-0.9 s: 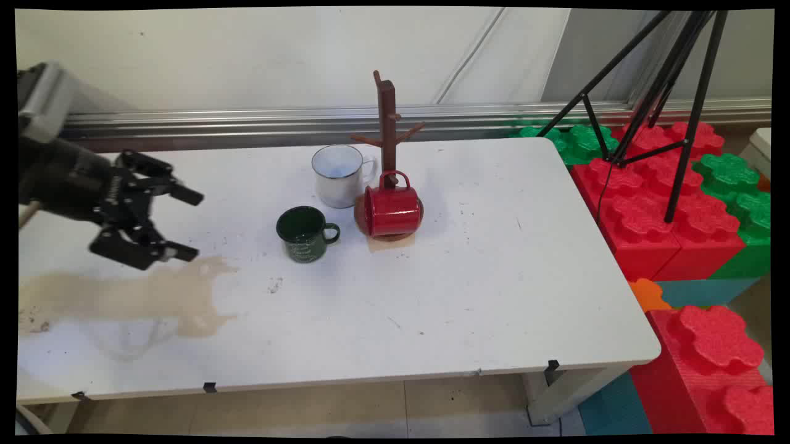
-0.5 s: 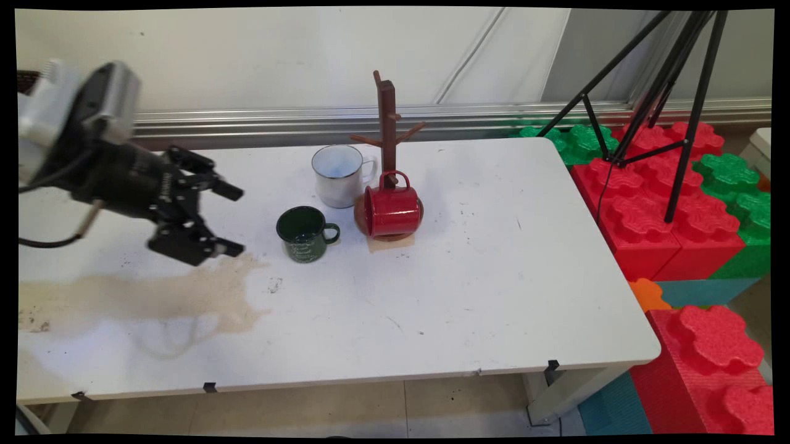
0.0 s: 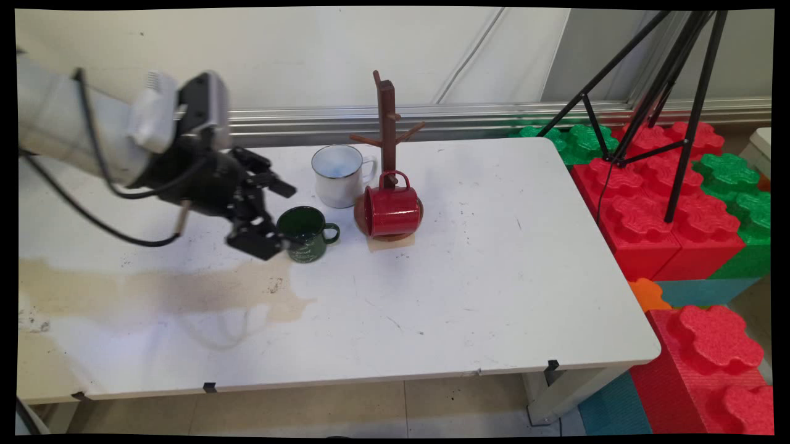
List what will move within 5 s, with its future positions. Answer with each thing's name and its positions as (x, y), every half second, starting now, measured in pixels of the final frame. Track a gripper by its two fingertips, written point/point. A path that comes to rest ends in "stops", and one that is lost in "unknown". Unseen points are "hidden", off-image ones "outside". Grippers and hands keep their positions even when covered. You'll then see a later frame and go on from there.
black two-finger gripper: (294, 192)/(299, 244) (329, 187)/(339, 235) (344, 194)/(357, 237) (359, 201)/(374, 241) (371, 208)/(389, 242) (380, 209)/(400, 238) (388, 211)/(411, 234) (396, 216)/(410, 227) (396, 218)/(404, 223) (391, 219)/(398, 223) (394, 226)/(400, 231)

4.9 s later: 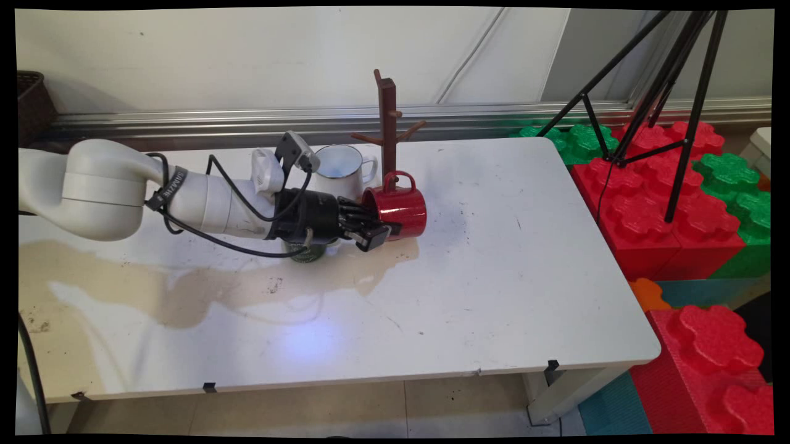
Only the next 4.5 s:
red mug: (397, 210) (399, 220) (373, 229) (335, 217) (285, 220) (235, 225) (216, 242) (199, 260) (211, 275) (217, 279)
black two-finger gripper: (394, 224)/(400, 229) (393, 236)/(398, 242) (365, 249)/(368, 255) (325, 238)/(325, 244) (273, 241)/(272, 248) (221, 246)/(218, 252) (203, 262)/(200, 268) (187, 279)/(185, 285) (201, 291)/(199, 297) (207, 293)/(205, 300)

